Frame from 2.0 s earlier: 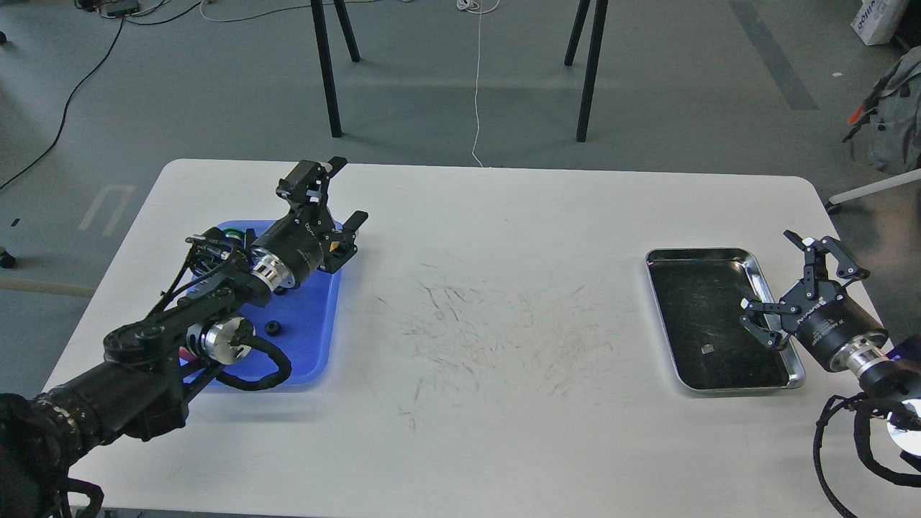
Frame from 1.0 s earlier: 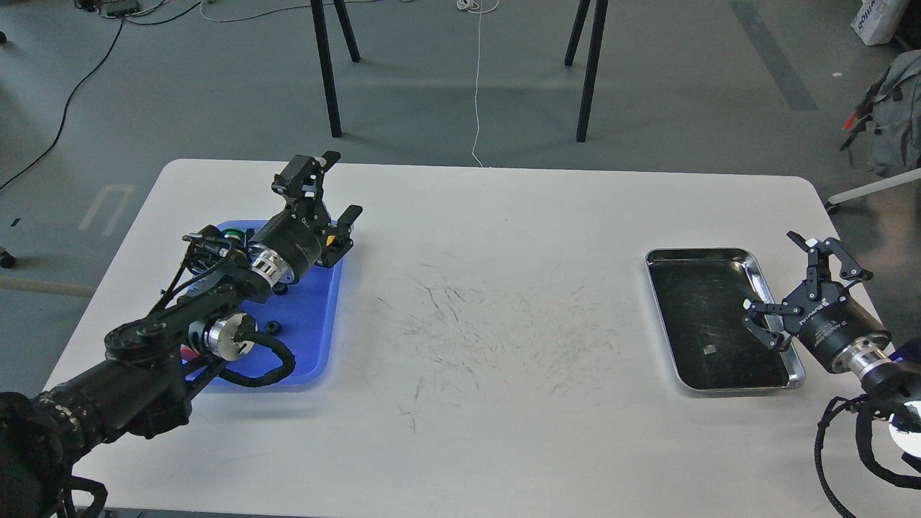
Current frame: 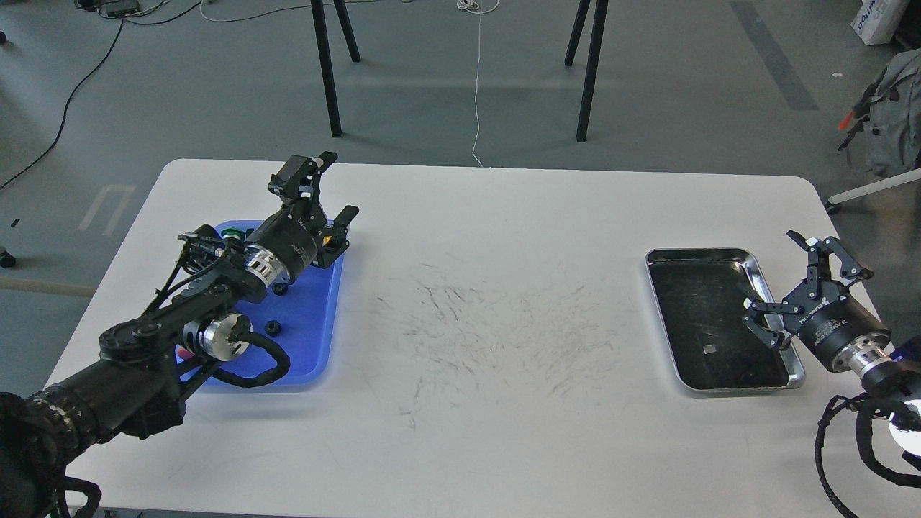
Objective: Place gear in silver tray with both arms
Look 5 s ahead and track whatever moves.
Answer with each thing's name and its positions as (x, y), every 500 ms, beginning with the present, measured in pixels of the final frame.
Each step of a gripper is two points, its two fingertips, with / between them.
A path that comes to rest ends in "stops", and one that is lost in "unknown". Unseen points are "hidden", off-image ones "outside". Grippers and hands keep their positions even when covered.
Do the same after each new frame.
robot's left gripper: (331, 158)/(351, 207) (345, 175)/(356, 223) (371, 187)/(361, 226) (389, 218)/(363, 241) (378, 238)/(346, 248) (371, 269)/(335, 263) (347, 276)/(309, 259) (317, 288)/(282, 266) (304, 287)/(270, 263) (302, 294)/(274, 271) (296, 294)/(276, 277)
robot's right gripper: (790, 234)/(743, 280) (797, 208)/(748, 256) (801, 192)/(751, 240) (803, 188)/(753, 237) (813, 188)/(762, 238) (813, 190)/(763, 240) (814, 189)/(764, 239) (815, 189)/(765, 239) (821, 189)/(770, 239) stops

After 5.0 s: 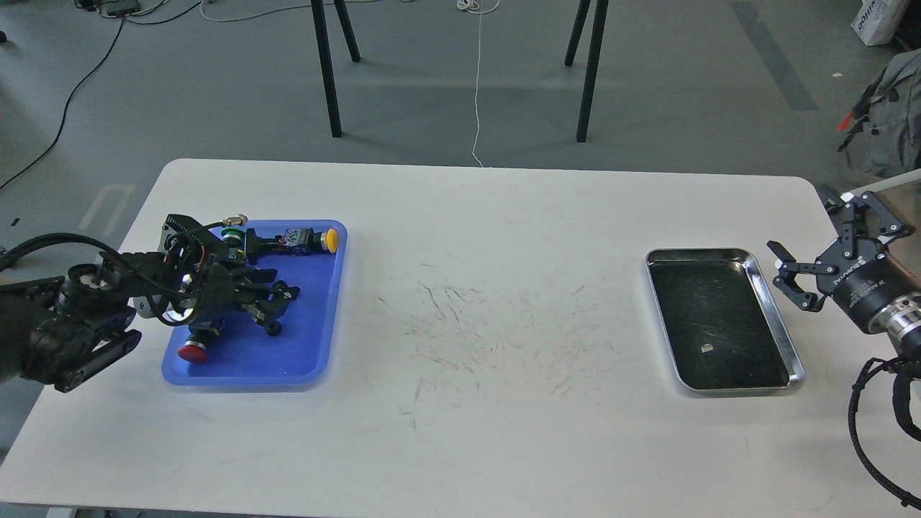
small black gear: (281, 289) (281, 289) (283, 286) (293, 267) (320, 228) (405, 214) (497, 244) (551, 287) (538, 308) (535, 322) (534, 332)
robot's left gripper: (296, 294)/(276, 277) (290, 295)/(277, 284) (290, 289)/(282, 281) (291, 268)/(282, 260) (324, 229)/(315, 224) (411, 201)/(402, 198) (511, 245)/(502, 241) (569, 304)/(560, 298) (540, 316)/(531, 308) (537, 323)/(528, 315) (535, 334)/(524, 324)
robot's right gripper: (824, 189)/(774, 239) (829, 189)/(778, 239) (830, 190)/(780, 240) (831, 191)/(780, 241) (833, 190)/(782, 240) (832, 193)/(782, 243) (829, 202)/(782, 253) (834, 203)/(790, 254) stops

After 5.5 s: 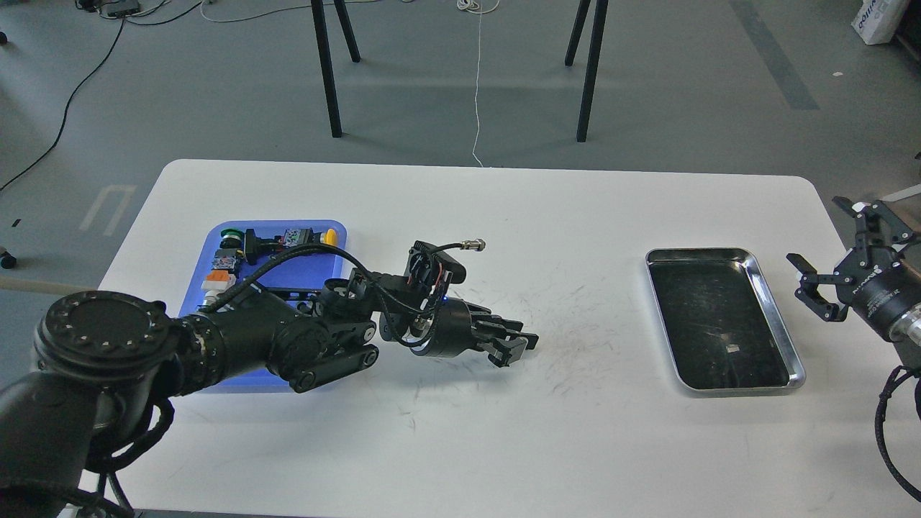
robot's left gripper: (536, 343)/(518, 328) (573, 265)/(536, 254) (581, 82)/(545, 115) outside/(448, 55) (417, 38)/(420, 94) (416, 52)/(419, 106) (414, 65)/(417, 118) (423, 66)/(425, 118) (438, 65)/(439, 117) stops
robot's right gripper: (836, 200)/(793, 252) (816, 200)/(782, 254) (769, 171)/(755, 224) (700, 219)/(708, 257) (651, 321)/(684, 320) (612, 314)/(645, 295) (583, 391)/(611, 355) (564, 378)/(589, 339) (521, 368)/(542, 326) (530, 367)/(550, 327) (538, 368)/(554, 336)

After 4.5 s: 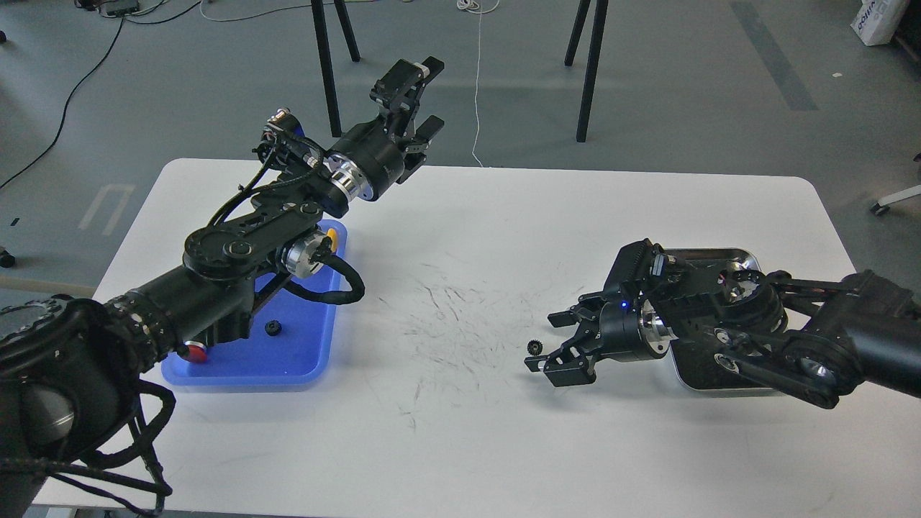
small black gear: (534, 347) (534, 347) (534, 347) (534, 347) (534, 347) (533, 342) (531, 337) (587, 291) (669, 269) (736, 256) (730, 272)
robot's left gripper: (436, 66)/(436, 118) (433, 67)/(433, 119) (432, 68)/(432, 120) (423, 67)/(424, 119) (420, 69)/(421, 121) (419, 68)/(420, 120) (415, 67)/(416, 119) stops
robot's right gripper: (530, 367)/(550, 327) (538, 368)/(554, 336) (537, 365)/(552, 338) (514, 366)/(527, 342) (520, 365)/(532, 343) (526, 361)/(533, 347) (529, 344)/(530, 341) (597, 268)/(599, 266) (698, 250)/(700, 247) (737, 259)/(740, 257) (725, 275)/(728, 274)

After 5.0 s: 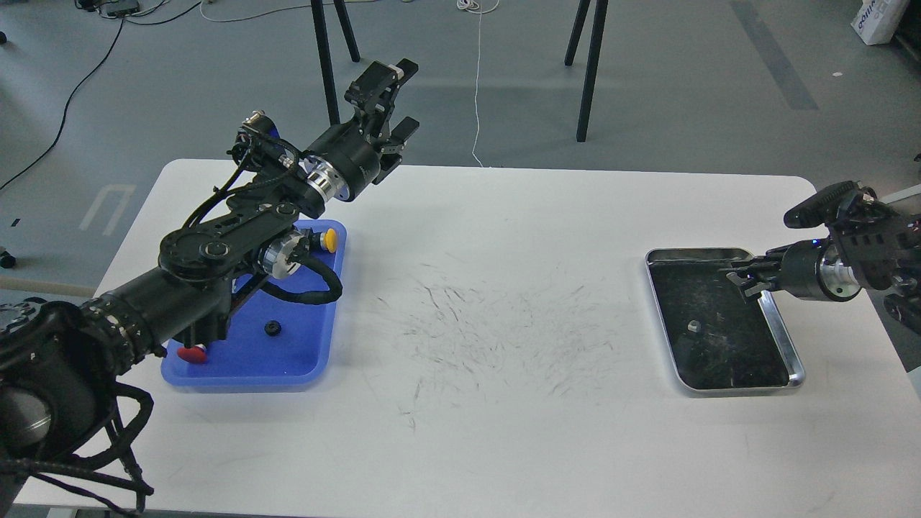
small black gear: (730, 273) (721, 288) (717, 291) stops
robot's left gripper: (408, 67)/(410, 118) (405, 69)/(407, 121) (404, 76)/(406, 126) (401, 90)/(402, 140) (383, 91)/(385, 140) (380, 98)/(382, 146) (363, 108)/(364, 156) (388, 216)/(356, 232) (345, 239)/(306, 225) (312, 309)/(279, 274) (291, 330)/(261, 292)
robot's right gripper: (724, 275)/(726, 274) (711, 286)/(714, 284) (704, 295)/(725, 283) (699, 272)/(742, 248) (741, 108)/(787, 117) (751, 89)/(756, 135) (673, 92)/(649, 146) (660, 92)/(631, 146) (686, 91)/(657, 146) stops

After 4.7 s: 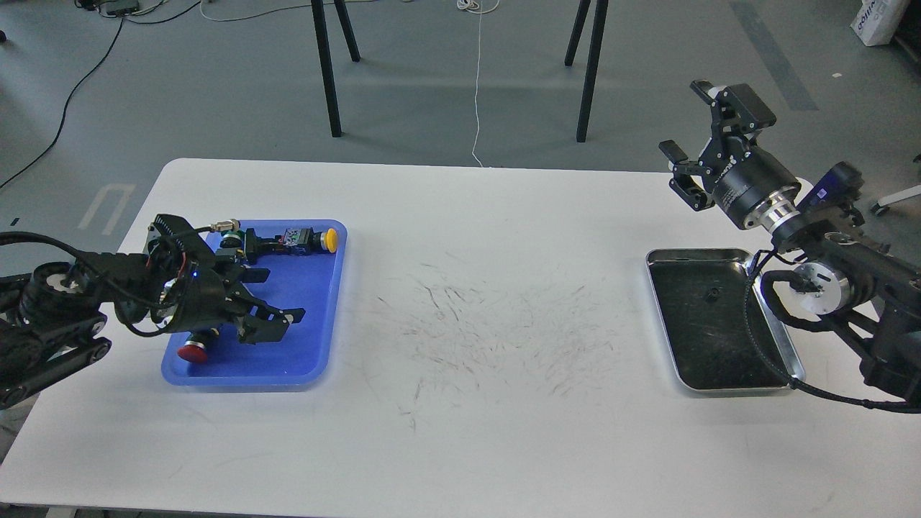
small black gear: hidden hidden (273, 328) (273, 328) (279, 326) (294, 290) (352, 246) (441, 261) (500, 306) (535, 336) (540, 333)
robot's left gripper: (300, 317)/(268, 280) (291, 336)/(265, 300) (292, 339)/(274, 312) (281, 341)/(270, 322) (280, 335)/(273, 324) (295, 298)/(290, 289) (358, 243)/(351, 238) (462, 261)/(455, 257) (510, 319)/(503, 314) (541, 340)/(534, 333) (554, 342)/(548, 335)
robot's right gripper: (694, 85)/(664, 141) (691, 90)/(661, 145) (696, 97)/(667, 151) (699, 102)/(669, 157) (700, 110)/(671, 164) (708, 114)/(678, 168) (723, 107)/(692, 161) (727, 109)/(696, 163) (727, 120)/(697, 173) stops

